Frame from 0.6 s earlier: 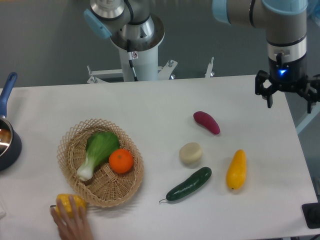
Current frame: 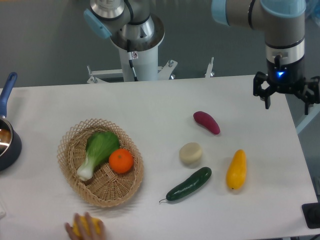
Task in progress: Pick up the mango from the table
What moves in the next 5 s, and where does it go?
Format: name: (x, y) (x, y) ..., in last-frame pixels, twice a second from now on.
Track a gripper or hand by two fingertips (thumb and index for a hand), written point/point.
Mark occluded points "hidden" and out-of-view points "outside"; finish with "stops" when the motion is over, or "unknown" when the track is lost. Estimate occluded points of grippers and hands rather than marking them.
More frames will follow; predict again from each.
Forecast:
yellow mango: (237, 170) (237, 170) (237, 170) (237, 170) (237, 170) (237, 170) (237, 170) (237, 170) (238, 173) (241, 178) (242, 173)
yellow bell pepper: (87, 227) (125, 204) (154, 186) (156, 186) stops
wicker basket: (101, 163) (100, 158) (100, 155) stops
orange fruit: (121, 161) (120, 155) (120, 151) stops
human hand: (67, 224)/(77, 215) (110, 208)/(117, 198) (143, 196)/(149, 185) outside outside outside outside outside outside outside outside
gripper: (307, 112)/(270, 107) (297, 118)/(262, 113) (276, 139)/(245, 133) (265, 153)/(236, 150) (265, 162)/(236, 159) (256, 170)/(228, 165) (250, 173)/(223, 168) (251, 173)/(223, 168) (245, 177)/(230, 174) (246, 182)/(236, 180) (246, 177)/(235, 175)

